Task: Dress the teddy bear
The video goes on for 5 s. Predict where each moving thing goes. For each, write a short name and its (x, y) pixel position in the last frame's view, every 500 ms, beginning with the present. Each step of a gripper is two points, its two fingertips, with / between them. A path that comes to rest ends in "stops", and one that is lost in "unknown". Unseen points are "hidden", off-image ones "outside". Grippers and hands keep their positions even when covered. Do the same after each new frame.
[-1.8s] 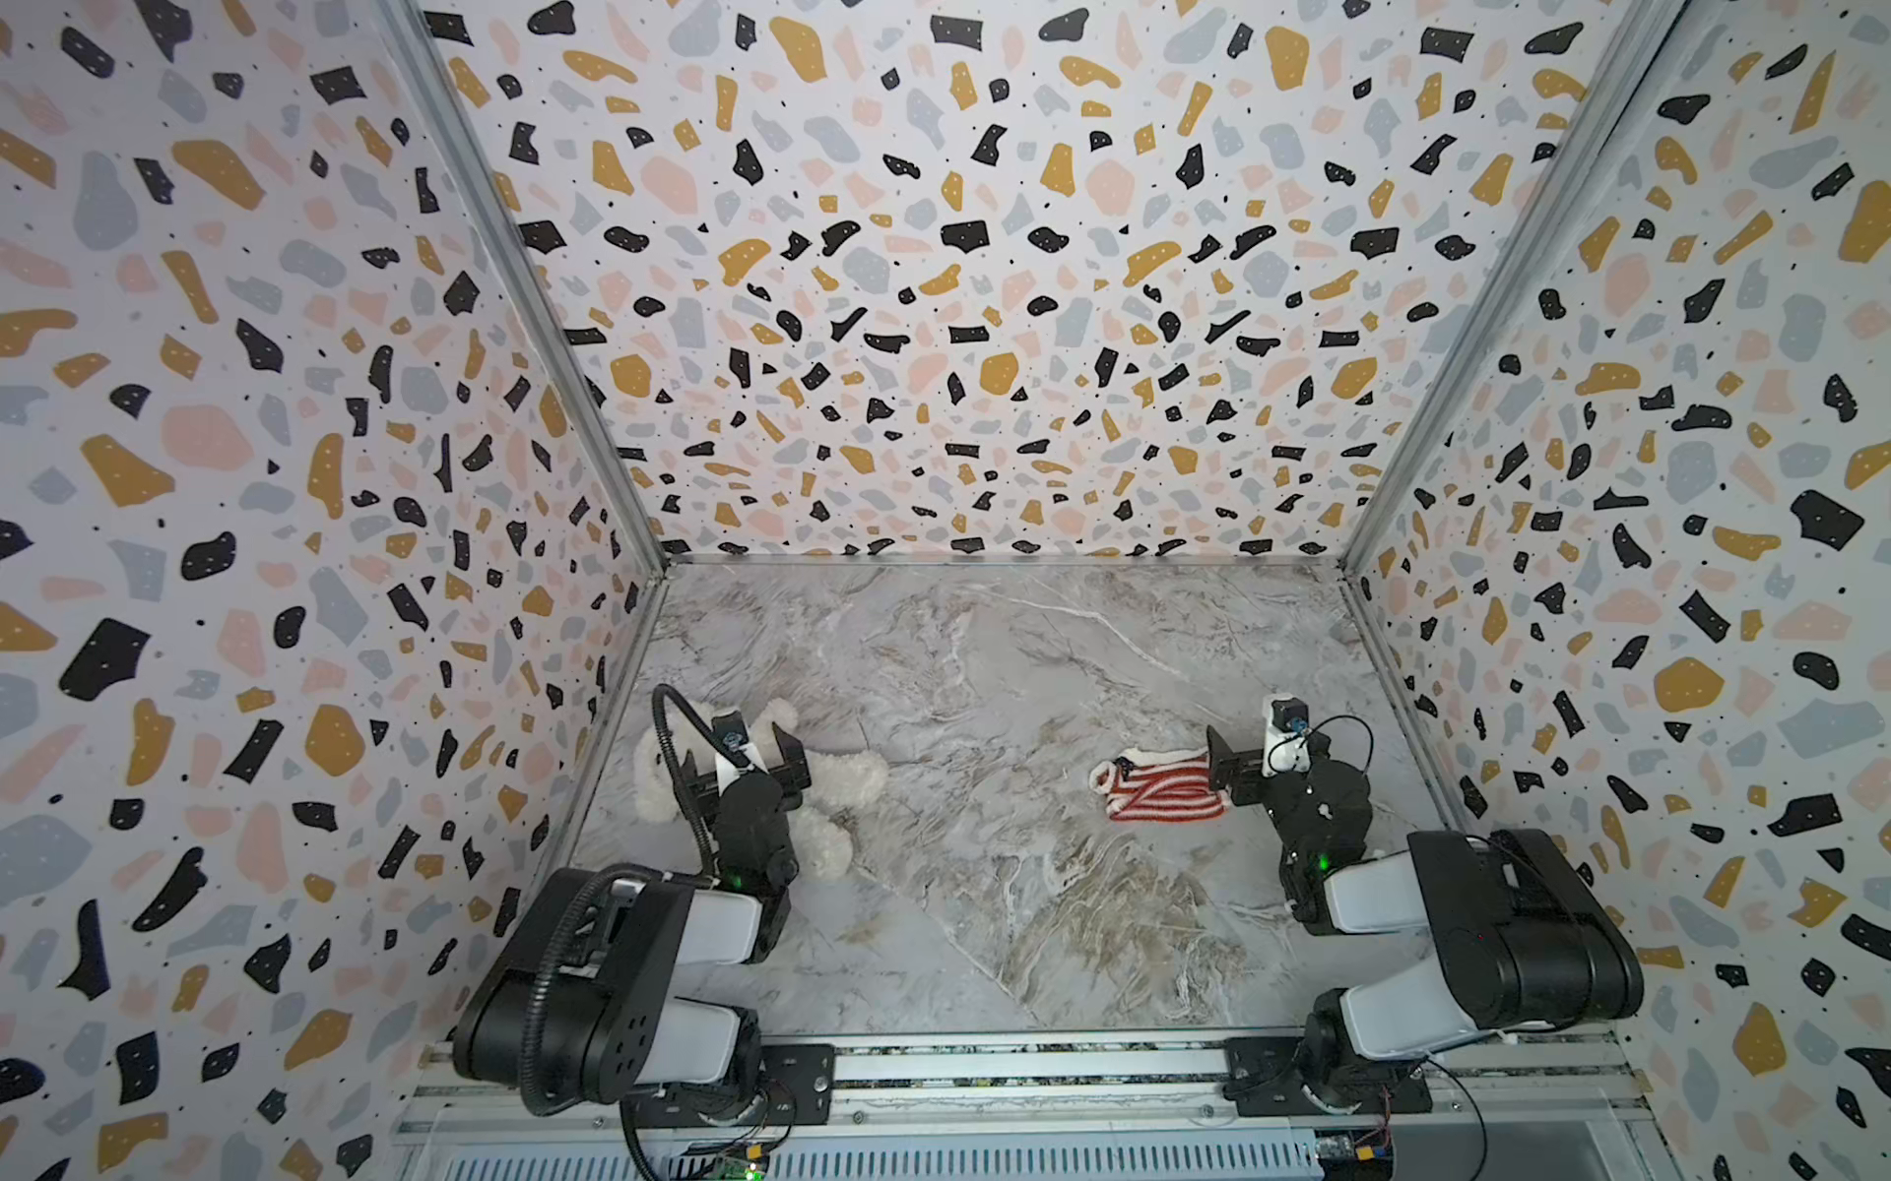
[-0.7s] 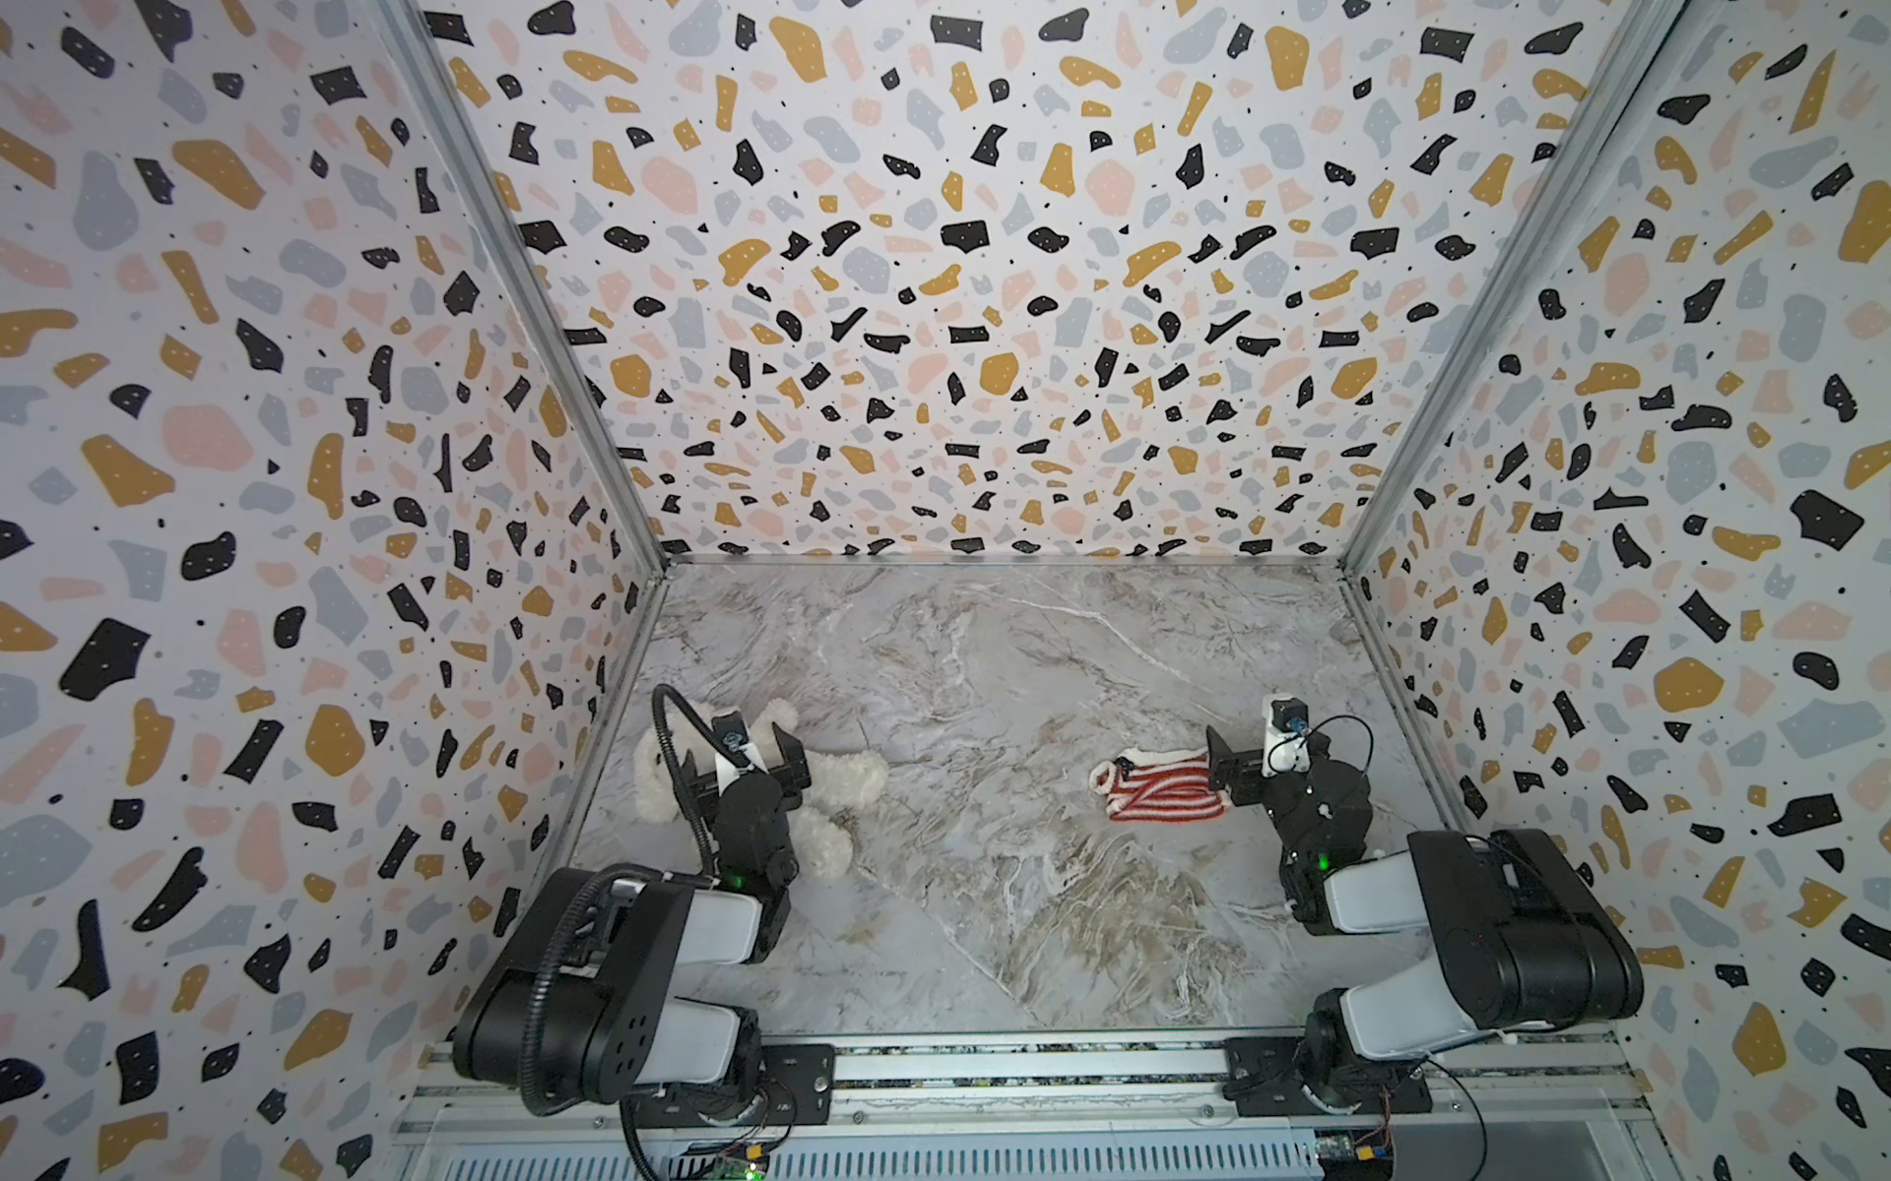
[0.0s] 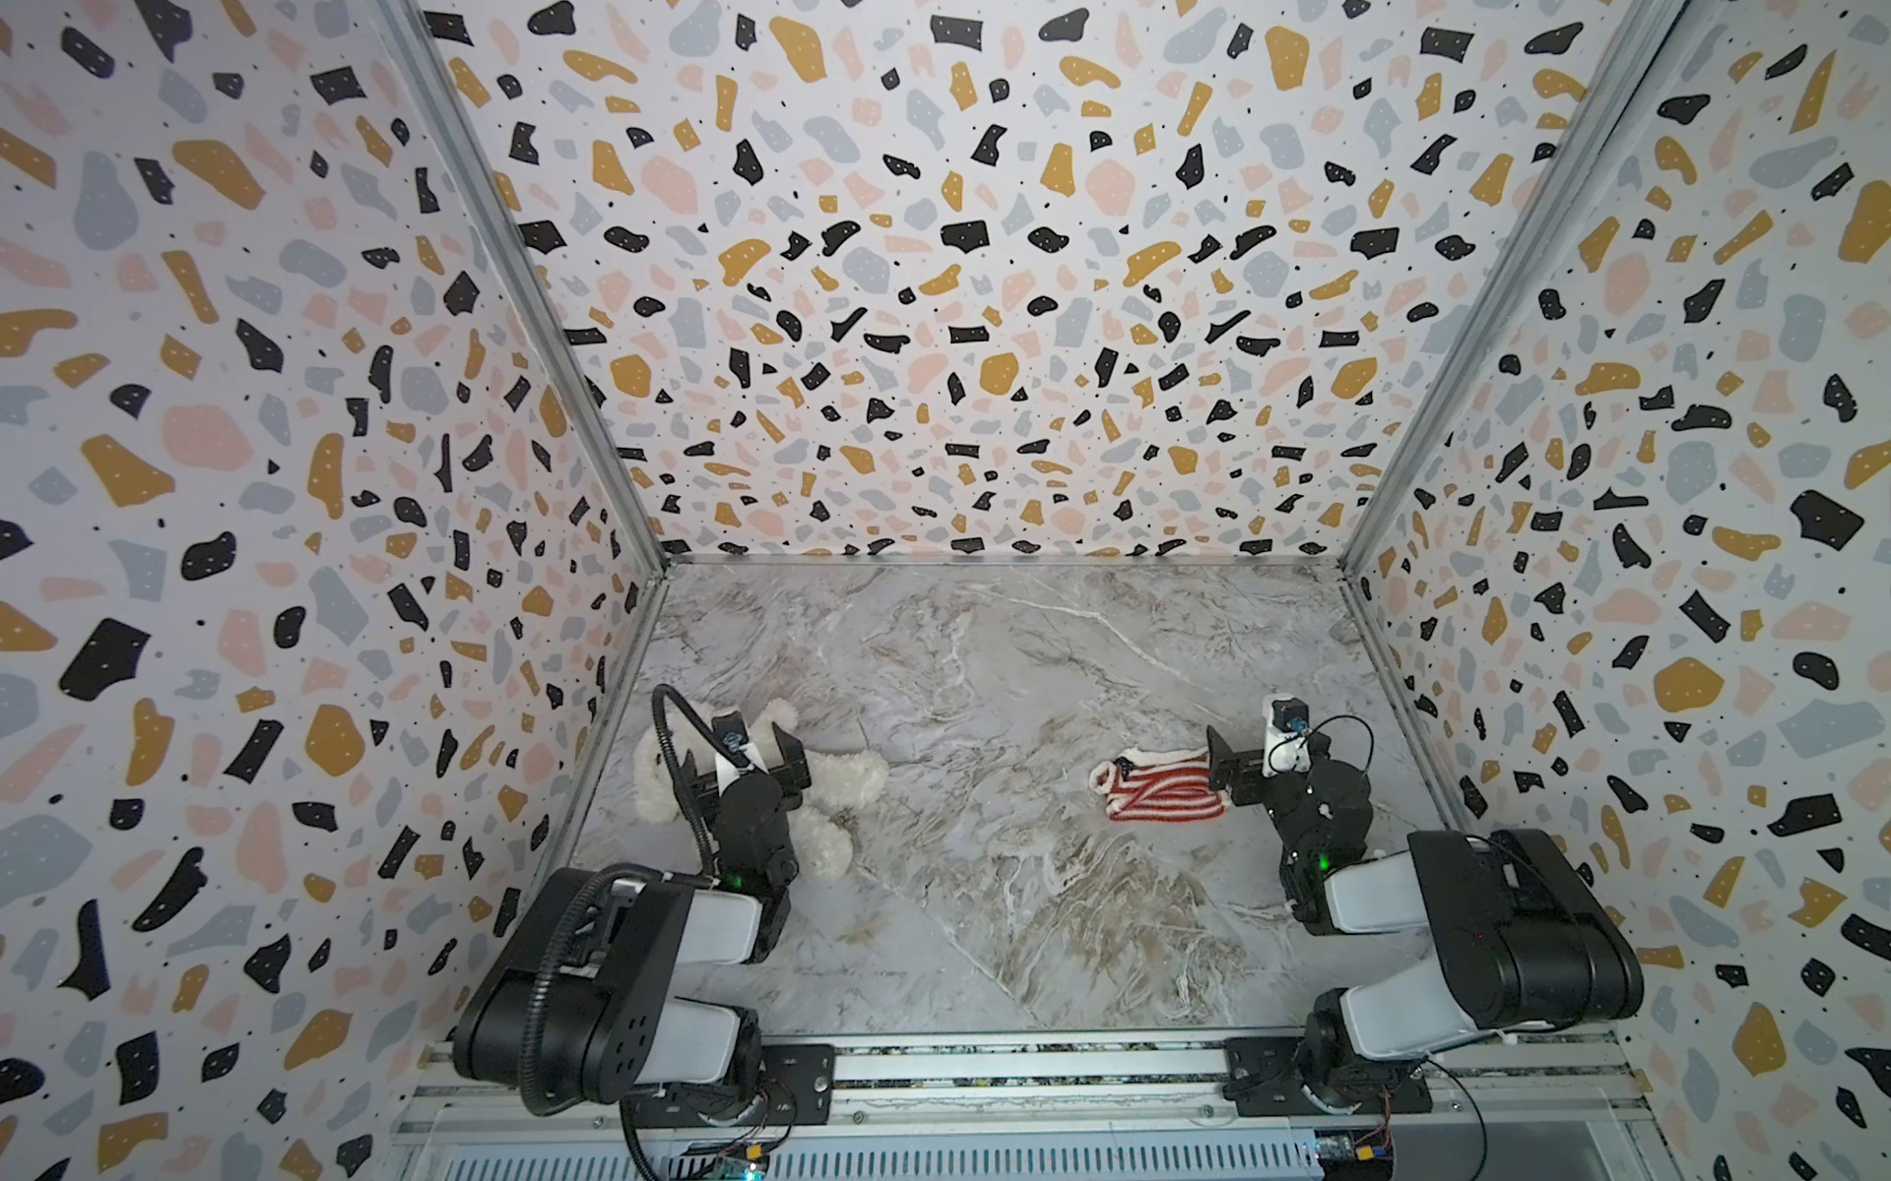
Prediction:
white teddy bear: (751, 782) (751, 782) (751, 782) (751, 782) (751, 782) (751, 782) (801, 787) (860, 796) (895, 803) (902, 802) (914, 802)
robot's left gripper: (693, 750)/(771, 727) (693, 750)/(771, 726) (694, 723)/(775, 701) (730, 702)/(803, 673) (738, 760)/(811, 729) (736, 787)/(808, 758) (763, 780)/(833, 759) (873, 796)/(945, 807) (850, 790)/(925, 778) (853, 812)/(921, 783) (886, 799)/(945, 790)
robot's right gripper: (1212, 728)/(1279, 721) (1211, 728)/(1279, 720) (1233, 709)/(1305, 707) (1200, 706)/(1267, 708) (1111, 757)/(1168, 736) (1078, 796)/(1126, 761) (1071, 804)/(1118, 765) (1071, 799)/(1119, 761) (1075, 792)/(1123, 755) stops

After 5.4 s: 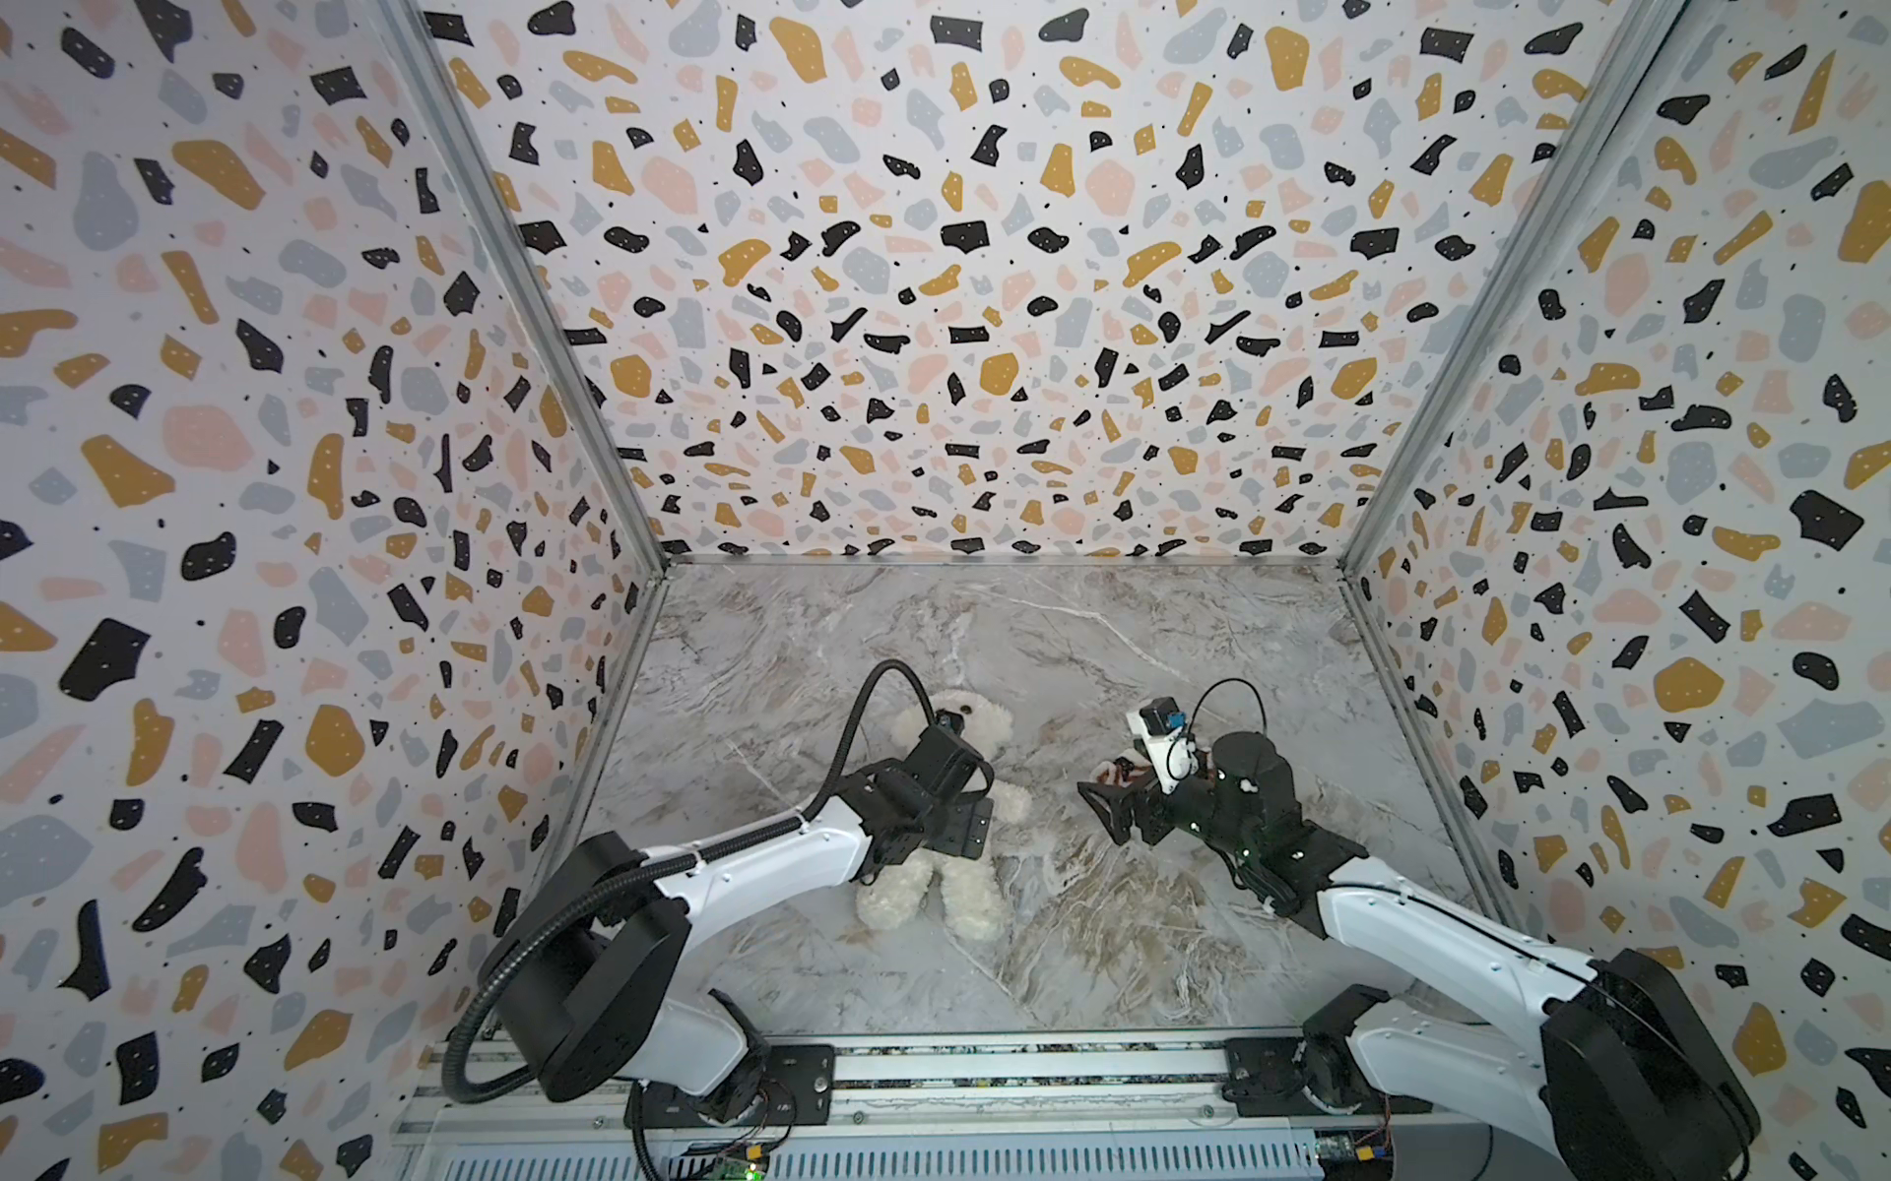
white teddy bear: (942, 809) (942, 809) (942, 805) (942, 802) (945, 808) (956, 837) (965, 859) (961, 850) (957, 841) stops
robot's left gripper: (911, 798)/(980, 817) (904, 791)/(978, 787) (910, 808)/(973, 800) (922, 806)/(959, 803) (928, 802)/(949, 802) (945, 849)/(966, 856) (952, 853)/(967, 861) (950, 851)/(967, 860) (940, 844)/(957, 851) (935, 835)/(953, 841) (925, 836)/(944, 842)
robot's right gripper: (1080, 785)/(1131, 749) (1078, 787)/(1129, 751) (1078, 786)/(1129, 749) (1079, 783)/(1131, 746) (1087, 780)/(1142, 747) (1107, 788)/(1165, 765) (1102, 793)/(1164, 777) (1102, 804)/(1160, 791) (1091, 807)/(1145, 797) (1055, 810)/(1104, 803) (1037, 760)/(1086, 751)

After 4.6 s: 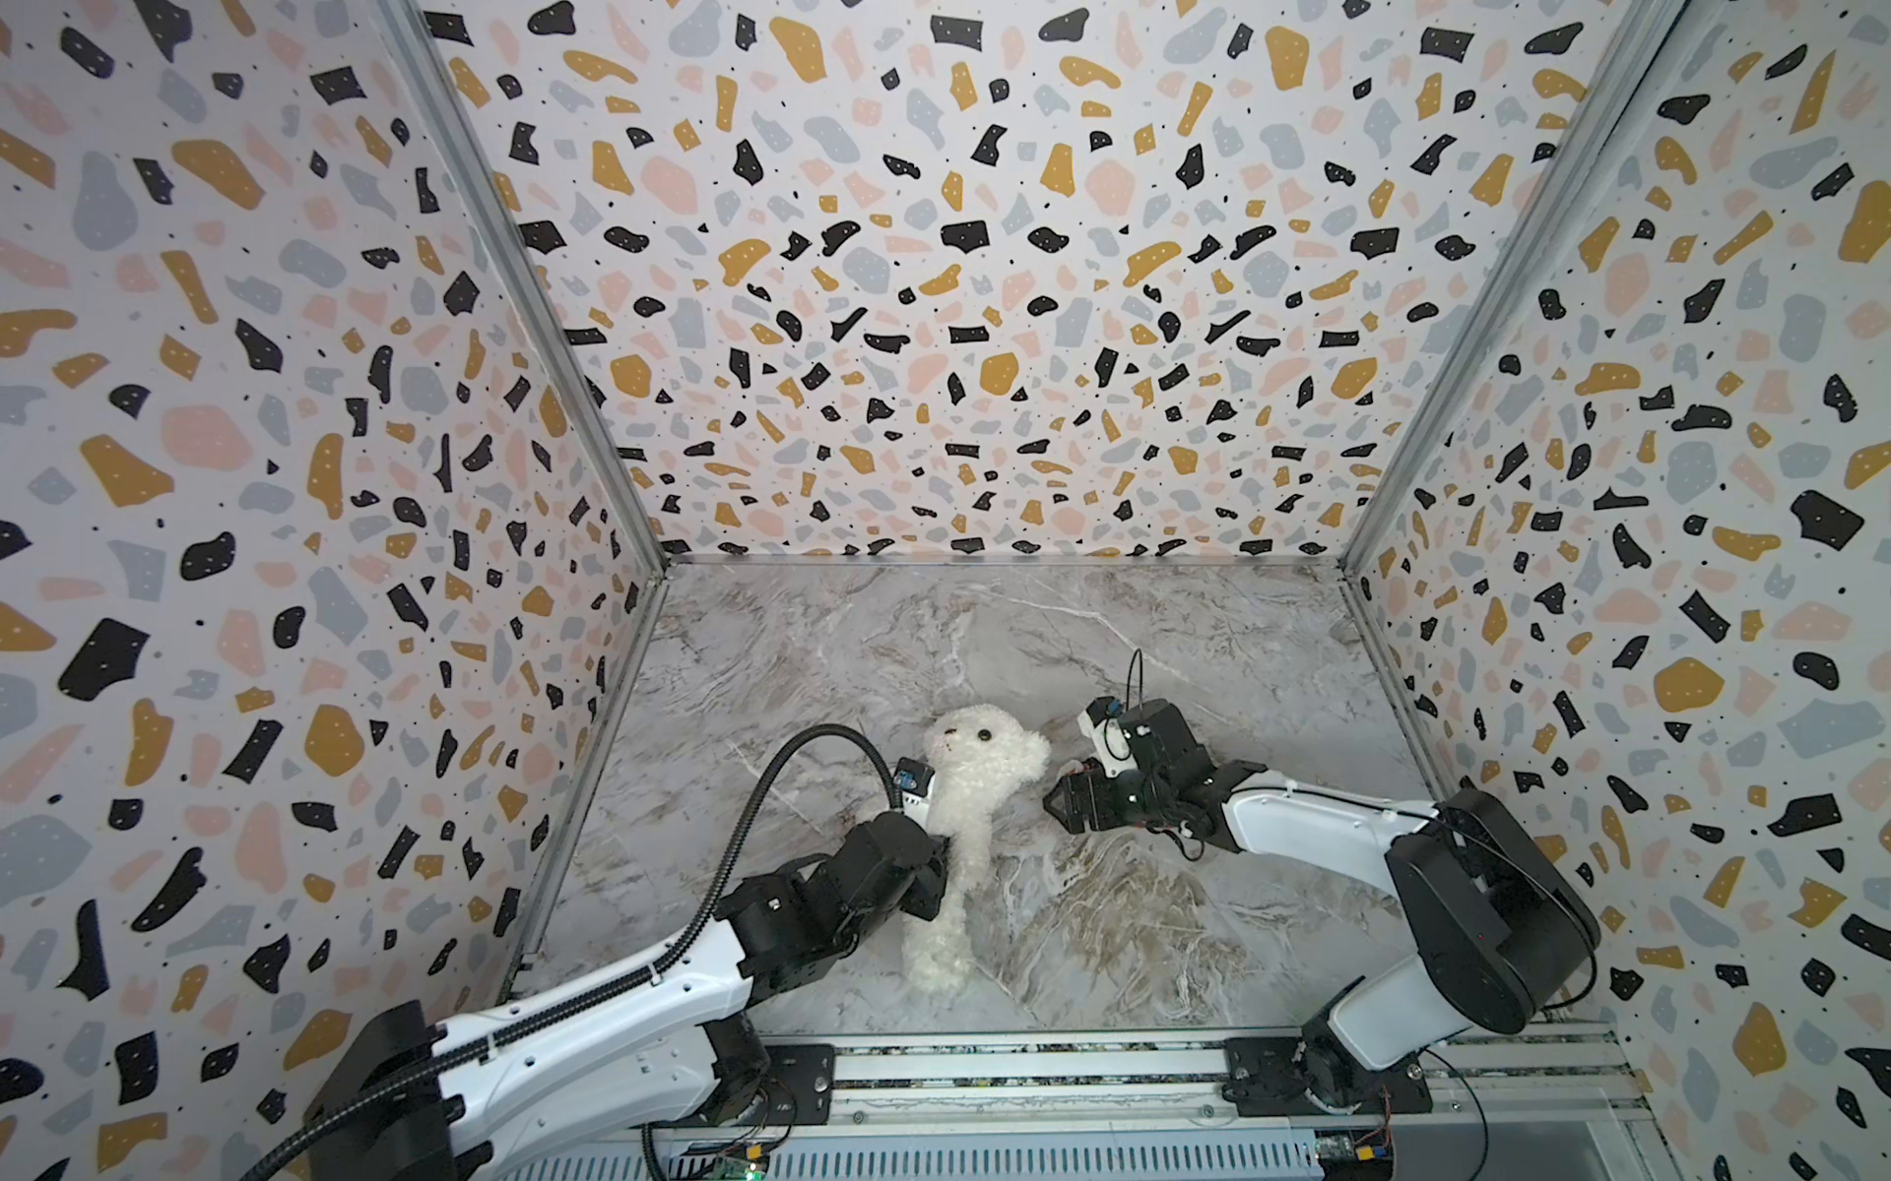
red and white striped sweater: (1138, 791) (1132, 791) (1126, 791) (1129, 791) (1129, 791) (1129, 791) (1101, 773) stops
robot's right gripper: (1046, 801)/(1095, 795) (1055, 766)/(1105, 757) (1113, 801)/(1172, 802) (1100, 828)/(1159, 831) (1077, 834)/(1137, 835) (1084, 813)/(1144, 816) (1048, 801)/(1103, 805) (1042, 752)/(1095, 748) (1065, 785)/(1098, 769) (1075, 781)/(1099, 767) (1077, 765)/(1094, 754)

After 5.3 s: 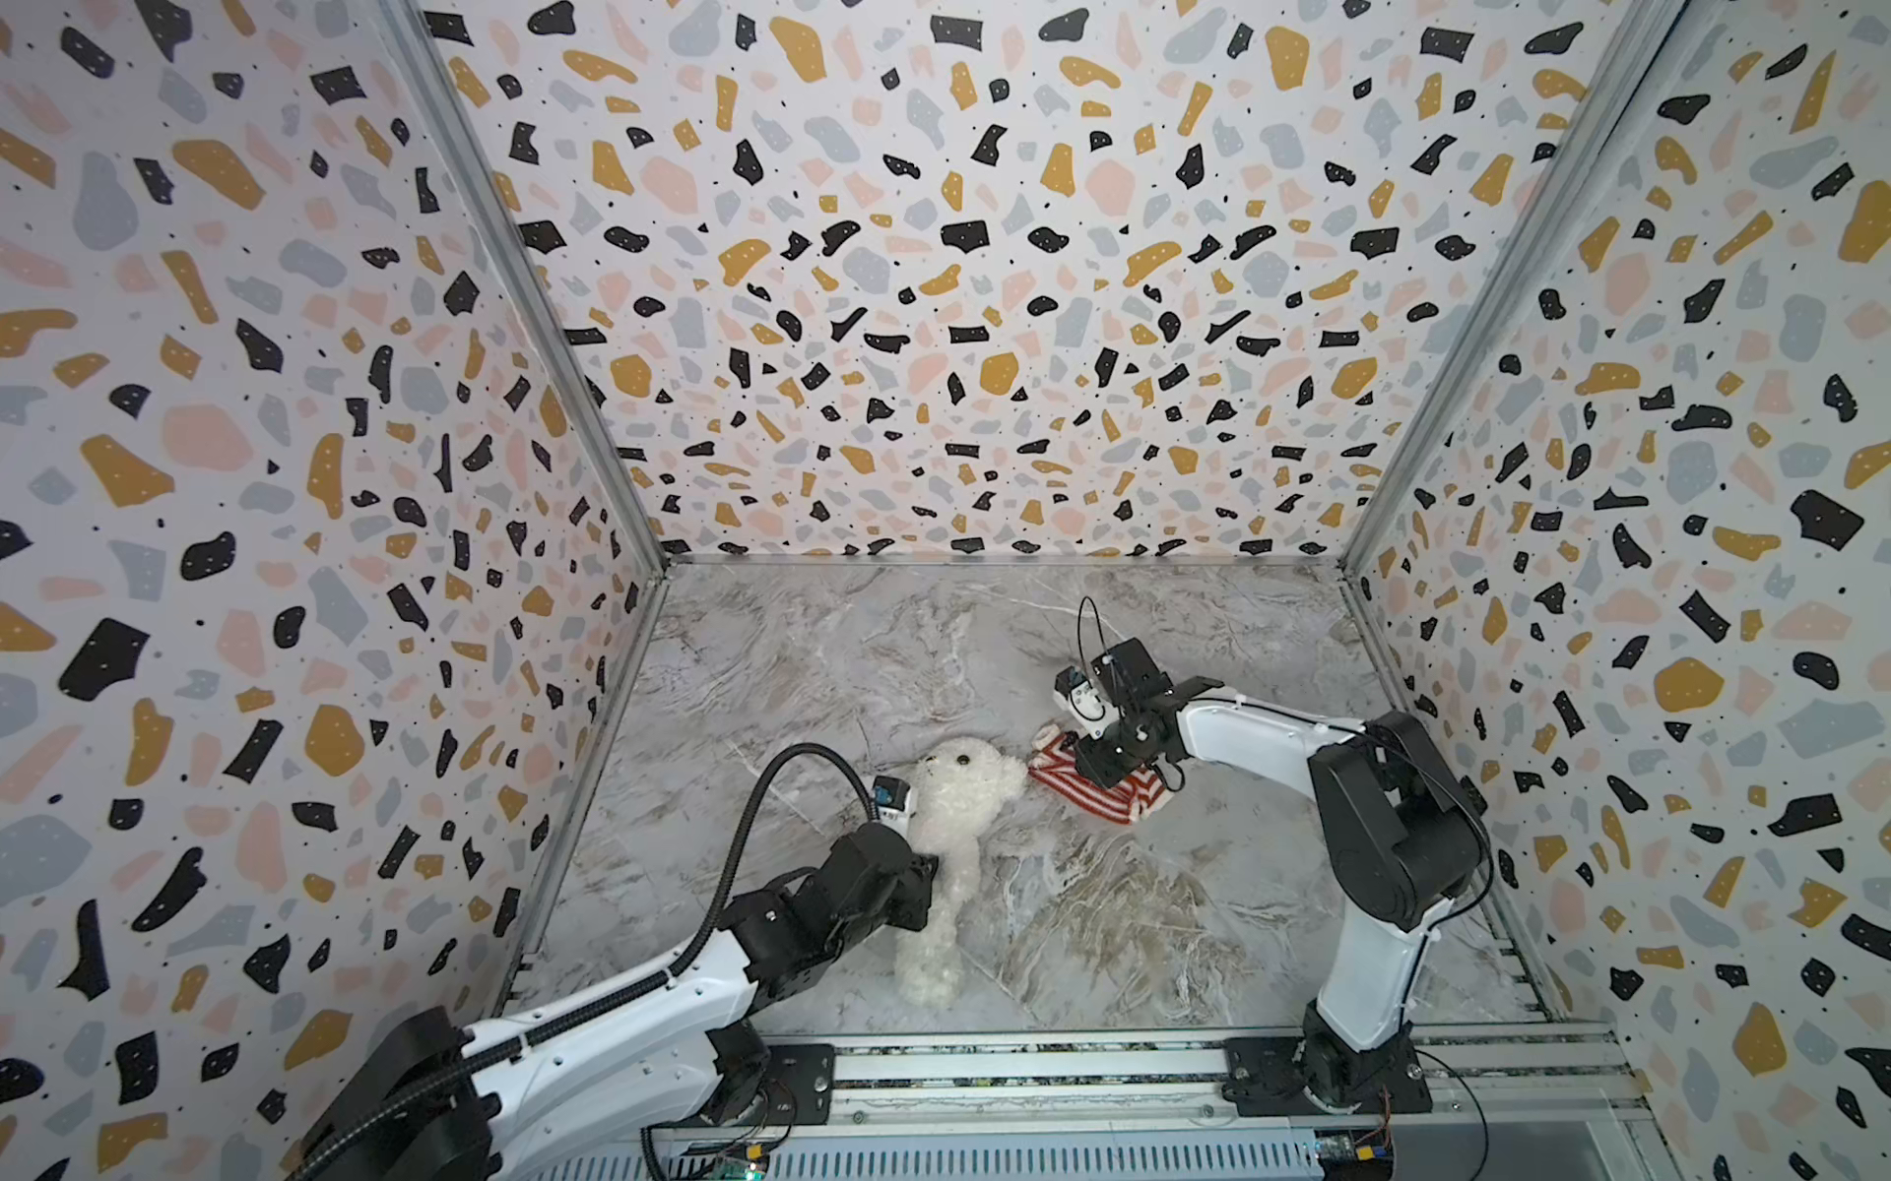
white teddy bear: (937, 856) (937, 856) (943, 859) (978, 877) (1019, 906) (1014, 898) (999, 883) (987, 873) (959, 849) (939, 813) (923, 792)
red and white striped sweater: (1096, 774) (1097, 775) (1097, 779) (1086, 778) (1078, 785) (1073, 779) (1067, 777) (1057, 763) (1037, 732) (1006, 678) (983, 648)
robot's left gripper: (916, 857)/(937, 861) (915, 858)/(935, 862) (917, 854)/(938, 858) (972, 886)/(982, 891) (1003, 903)/(1008, 907) (992, 887)/(997, 891) (977, 870)/(982, 872) (972, 865)/(978, 867) (952, 839)/(957, 842) (943, 799)/(948, 801) (926, 777)/(932, 779)
robot's right gripper: (1077, 770)/(1093, 759) (1077, 776)/(1087, 768) (1084, 767)/(1084, 767) (1071, 756)/(1071, 756) (1063, 778)/(1063, 778) (1058, 784)/(1058, 784) (1051, 786)/(1051, 786) (1047, 783)/(1047, 783) (1025, 761)/(1025, 761) (998, 721)/(1002, 717) (972, 717)/(979, 709)

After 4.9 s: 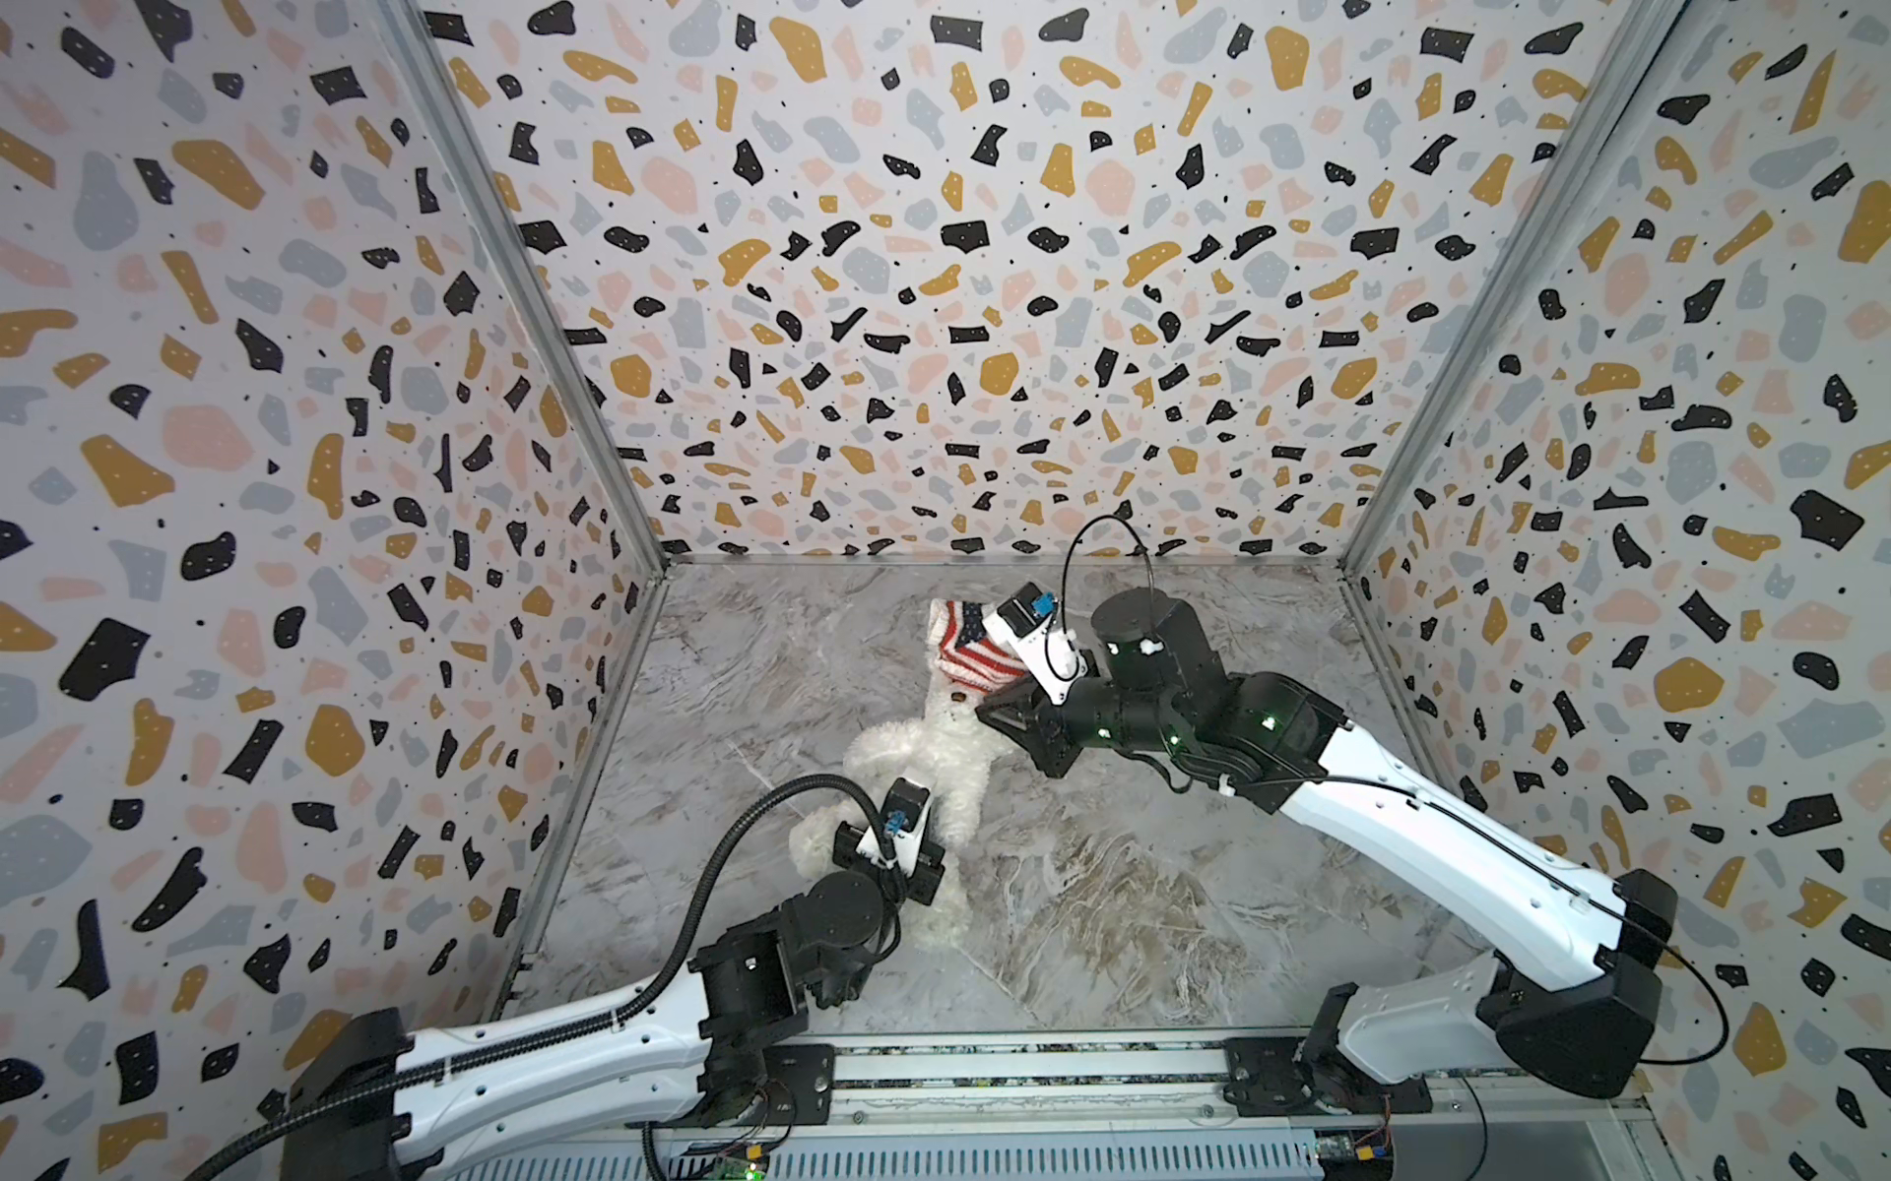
white teddy bear: (925, 794) (916, 782) (916, 774) (919, 773) (923, 777) (928, 778) (937, 782) (945, 785) (975, 785) (981, 765) (963, 769)
red and white striped sweater: (987, 650) (969, 641) (971, 639) (972, 646) (976, 655) (988, 661) (998, 676) (1008, 691) (1049, 723) stops
robot's left gripper: (927, 781)/(933, 784) (909, 774)/(915, 776) (896, 772)/(902, 774) (903, 776)/(909, 778) (904, 776)/(910, 778) (910, 779)/(916, 781) (925, 789)/(930, 792) (931, 789)/(938, 793) (914, 795)/(989, 832) (944, 737)/(973, 741) (992, 745)/(1002, 746)
robot's right gripper: (976, 715)/(983, 709) (964, 712)/(979, 696) (1017, 583)/(1032, 574) (989, 636)/(1002, 627) (977, 672)/(1003, 651) (979, 677)/(998, 664) (987, 712)/(1000, 705) (1003, 713)/(1004, 713) (1049, 737)/(1050, 737) stops

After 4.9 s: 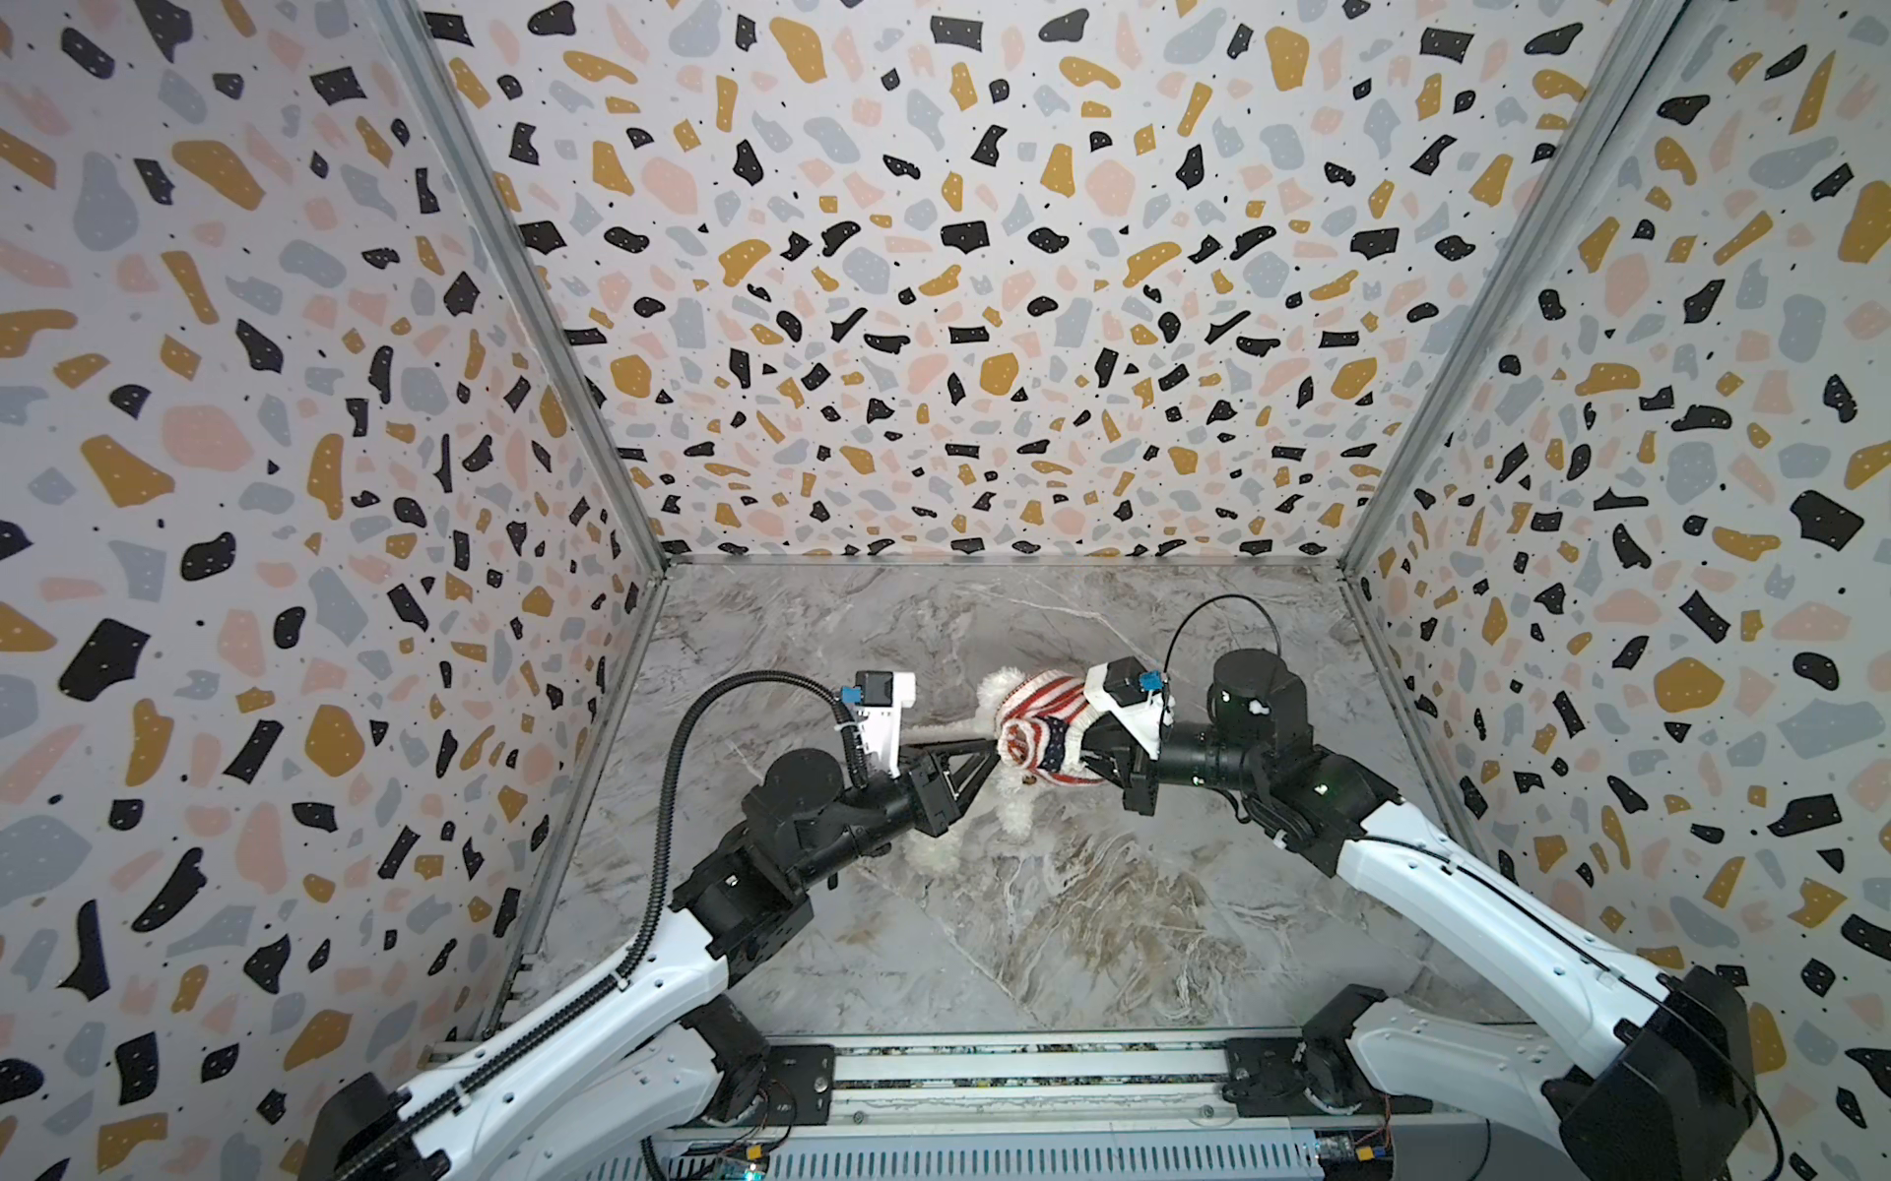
white teddy bear: (963, 768) (960, 774) (956, 793) (957, 807) (962, 807) (966, 813) stops
red and white striped sweater: (1052, 729) (1049, 735) (1045, 746) (1039, 761) (1037, 767) (1037, 770) (1034, 788) (1031, 800) (1028, 821) stops
robot's left gripper: (989, 744)/(1001, 746) (998, 742)/(1006, 744) (996, 735)/(996, 735) (975, 733)/(975, 733) (966, 729)/(966, 729) (975, 747)/(975, 746) (966, 786)/(966, 786) (972, 784)/(972, 784) (955, 811)/(955, 811) (952, 771)/(978, 780) (985, 785)/(1002, 793)
robot's right gripper: (1053, 744)/(1053, 743) (1049, 754)/(1049, 752) (1054, 767)/(1055, 765) (1057, 793)/(1057, 791) (1050, 794)/(1050, 792) (1054, 803)/(1055, 801) (1056, 814)/(1056, 811) (1050, 833)/(1050, 831) (1055, 846)/(1055, 844) stops

